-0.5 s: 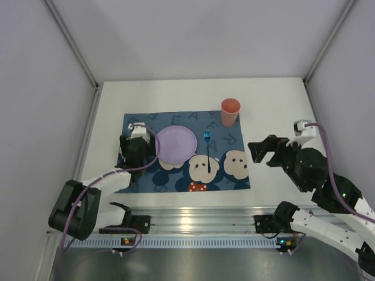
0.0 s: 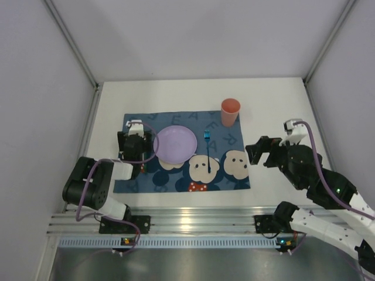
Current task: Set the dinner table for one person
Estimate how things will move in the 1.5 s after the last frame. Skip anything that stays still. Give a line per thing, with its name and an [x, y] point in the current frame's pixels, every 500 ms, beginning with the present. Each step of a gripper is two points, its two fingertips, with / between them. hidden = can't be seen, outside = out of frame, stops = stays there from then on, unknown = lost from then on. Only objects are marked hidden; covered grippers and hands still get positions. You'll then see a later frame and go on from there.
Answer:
robot's right gripper: [247, 145]/[270, 144] [240, 147]/[263, 145] [243, 151]/[263, 151] [283, 115]/[299, 117]

